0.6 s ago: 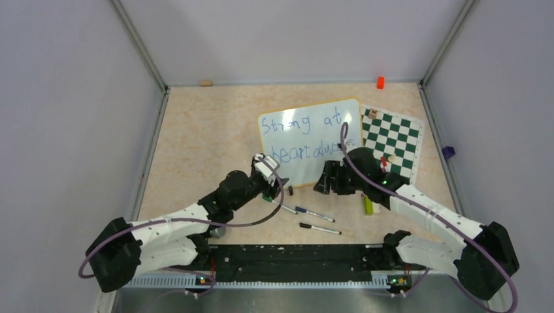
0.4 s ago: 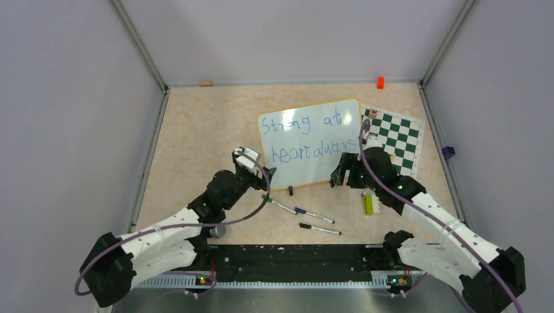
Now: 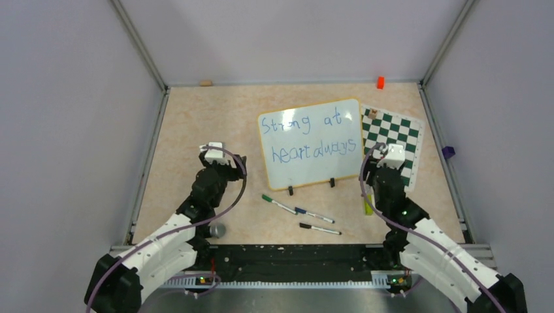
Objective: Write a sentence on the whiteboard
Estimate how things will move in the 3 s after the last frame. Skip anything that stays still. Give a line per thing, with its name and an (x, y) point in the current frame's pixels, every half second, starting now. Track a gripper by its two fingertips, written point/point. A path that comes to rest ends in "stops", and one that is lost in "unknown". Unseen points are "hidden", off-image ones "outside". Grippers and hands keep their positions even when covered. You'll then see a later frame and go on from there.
robot's left gripper: (224, 156)/(245, 157) (209, 156)/(231, 154) (195, 163)/(214, 159) (197, 150)/(213, 147) (189, 158)/(204, 153) (193, 158)/(210, 155) (188, 149)/(211, 145)
robot's right gripper: (367, 162)/(385, 164) (384, 156)/(401, 160) (378, 155)/(395, 158) (374, 149)/(400, 153) stops

